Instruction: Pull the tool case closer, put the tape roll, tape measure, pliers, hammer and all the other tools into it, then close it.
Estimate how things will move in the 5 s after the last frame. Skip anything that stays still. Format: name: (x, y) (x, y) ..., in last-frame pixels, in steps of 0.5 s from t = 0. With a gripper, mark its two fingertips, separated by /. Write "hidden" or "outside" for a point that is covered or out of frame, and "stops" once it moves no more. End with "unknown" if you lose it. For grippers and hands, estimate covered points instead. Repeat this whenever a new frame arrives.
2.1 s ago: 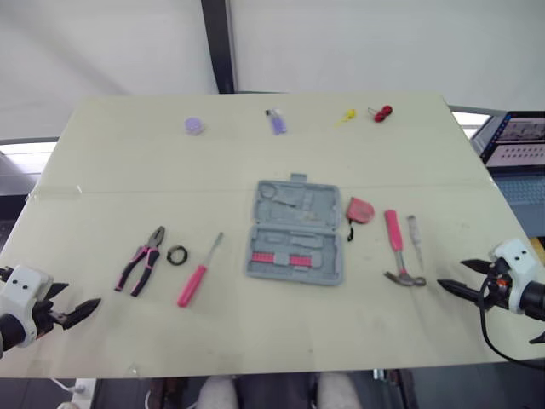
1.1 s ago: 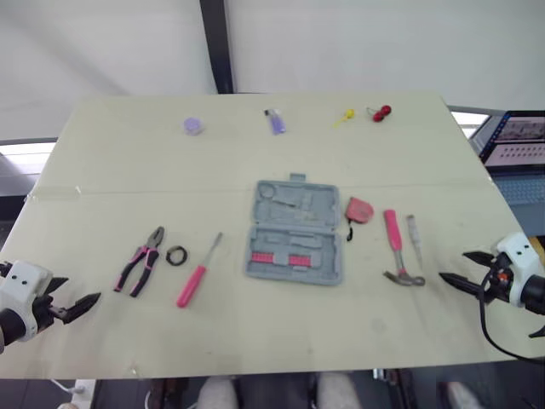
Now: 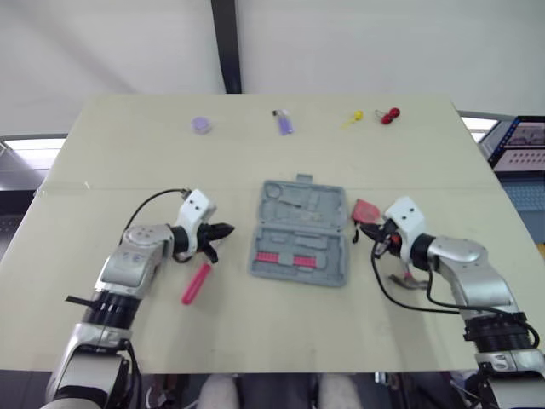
grey tool case: (301, 232) (301, 232) (298, 248) (295, 265) (292, 288) (292, 315) (294, 325) (296, 332) stops
black tape roll: (181, 253) hidden hidden (183, 252) (183, 252) (184, 252) (188, 250) (191, 249) stops
pink tape measure: (365, 213) (364, 213) (366, 213) (367, 214) (367, 214) (368, 214) (371, 215) (374, 216) stops
left gripper: (235, 228)/(233, 226) (255, 227)/(253, 224) (254, 243)/(252, 240) (253, 259)/(251, 256) (249, 281)/(247, 278) (242, 310)/(241, 307) (242, 320)/(240, 317) (246, 324)/(244, 321) (249, 323)/(247, 320) (251, 319)/(249, 317) (246, 318)/(244, 316)
right gripper: (359, 228)/(362, 225) (344, 232)/(347, 229) (339, 247)/(342, 245) (334, 262)/(337, 260) (333, 284)/(335, 282) (336, 306)/(338, 304) (337, 317)/(340, 314) (338, 323)/(340, 320) (339, 324)/(342, 321) (341, 323)/(343, 320) (347, 323)/(349, 320)

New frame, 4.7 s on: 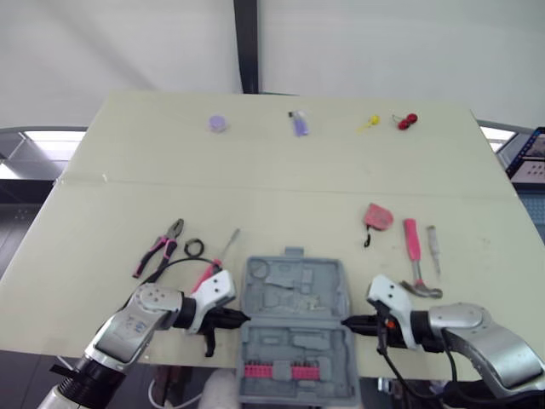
black tape roll: (194, 248) (192, 249) (191, 249) (186, 251) (182, 253) (183, 252) (182, 253) (182, 253) (181, 253) (199, 250) (228, 244)
pink tape measure: (378, 217) (376, 216) (374, 216) (370, 215) (365, 213) (367, 214) hidden hidden hidden hidden (364, 213)
left gripper: (251, 319)/(249, 317) (242, 318)/(240, 315) (160, 283)/(140, 279) (96, 260)/(61, 256) (116, 255)/(84, 247) (181, 256)/(163, 236) (185, 260)/(172, 243) (188, 264)/(181, 251) (190, 264)/(185, 253) (207, 260)/(204, 251) (234, 252)/(232, 248)
right gripper: (341, 323)/(343, 320) (351, 323)/(353, 320) (425, 282)/(445, 276) (476, 257)/(510, 251) (427, 250)/(455, 234) (330, 242)/(345, 208) (311, 250)/(325, 214) (291, 257)/(305, 220) (287, 260)/(301, 222) (297, 260)/(311, 221) (315, 260)/(329, 216)

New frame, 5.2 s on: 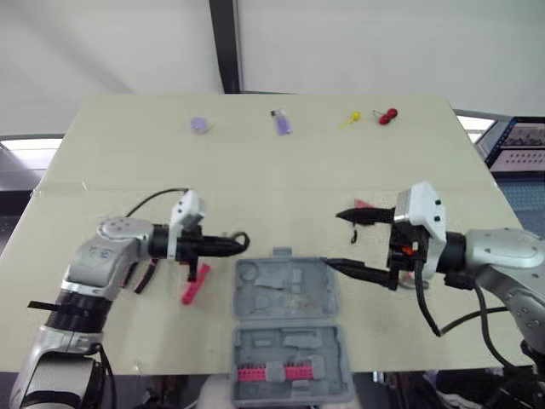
black tape roll: (239, 242) (253, 270) stops
left gripper: (245, 249)/(244, 246) (259, 278)/(257, 275) (259, 278)/(257, 275) (260, 274)/(258, 272) (260, 274)/(258, 272) (261, 275)/(259, 271) (262, 276)/(260, 269) (262, 277)/(261, 268) (263, 274)/(261, 264) stops
right gripper: (322, 260)/(336, 215) (333, 272)/(347, 227) (333, 273)/(347, 227) (331, 271)/(346, 226) (329, 273)/(344, 226) (328, 272)/(343, 226) (327, 271)/(343, 225) (327, 270)/(342, 225) (328, 268)/(343, 222) stops

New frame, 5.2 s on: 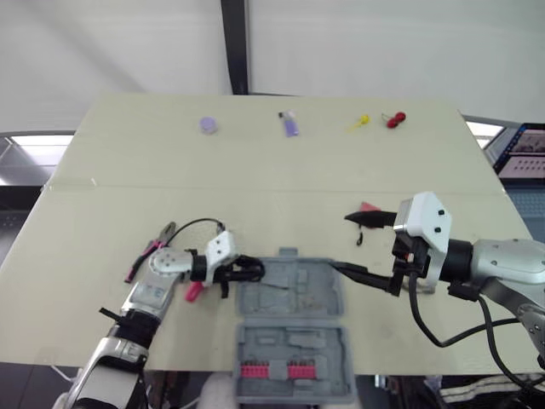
pink tape measure: (370, 216) (370, 216) (370, 216) (366, 215) (366, 215) (366, 215) (365, 215) (365, 219) (365, 240) (364, 262) (376, 310)
left gripper: (262, 274)/(260, 262) (189, 239)/(165, 218) (67, 251)/(25, 247) (113, 250)/(75, 240) (261, 246)/(244, 216) (293, 260)/(282, 225) (299, 260)/(286, 225) (300, 259)/(287, 223) (296, 275)/(288, 237) (291, 291)/(290, 251) (301, 310)/(303, 267)
right gripper: (329, 263)/(344, 217) (402, 255)/(432, 236) (476, 256)/(513, 251) (454, 250)/(490, 246) (368, 232)/(397, 227) (353, 232)/(370, 227) (349, 232)/(361, 227) (351, 235)/(357, 232) (360, 257)/(365, 255) (370, 280)/(373, 279) (382, 338)/(386, 336)

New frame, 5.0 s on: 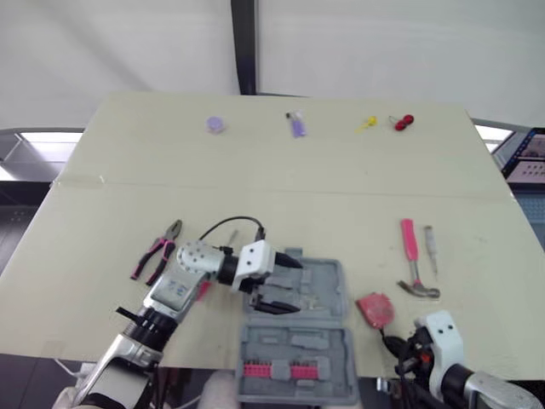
pink tape measure: (376, 310) (377, 324) (378, 324) (378, 325) (378, 324) (373, 289) (353, 277) (333, 275) (328, 276) stops
left gripper: (301, 310)/(303, 267) (302, 320)/(307, 276) (306, 322)/(313, 278) (309, 324)/(318, 279) (310, 322)/(318, 277) (310, 311)/(312, 267) (299, 303)/(294, 260) (288, 298)/(278, 257) stops
right gripper: (382, 338)/(386, 336) (367, 349)/(370, 346) (375, 348)/(377, 325) (382, 347)/(384, 305) (370, 342)/(376, 304) (365, 306)/(371, 271) (347, 294)/(353, 261) (329, 290)/(333, 259) (324, 291)/(328, 260) stops

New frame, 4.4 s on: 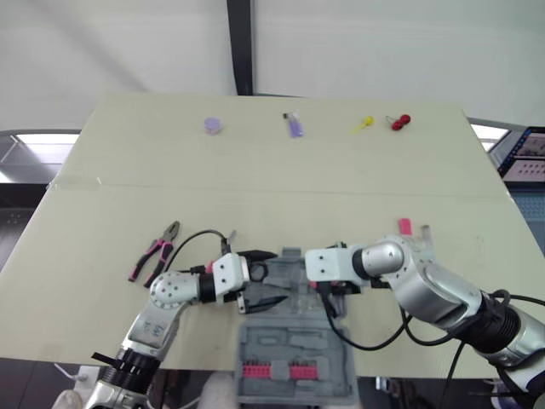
left gripper: (288, 297)/(278, 256) (289, 297)/(279, 256) (290, 297)/(280, 257) (291, 296)/(281, 256) (293, 292)/(282, 252) (292, 291)/(281, 251) (291, 291)/(280, 251) (273, 282)/(260, 244) (182, 247)/(156, 221) (78, 263)/(37, 252) (81, 256)/(40, 246)
right gripper: (321, 291)/(324, 259) (322, 293)/(325, 257) (324, 296)/(326, 256) (321, 291)/(324, 256) (315, 278)/(317, 261) (317, 282)/(320, 267) (311, 281)/(315, 267) (330, 279)/(334, 266) (422, 272)/(437, 260) (489, 284)/(523, 272) (476, 275)/(508, 261)

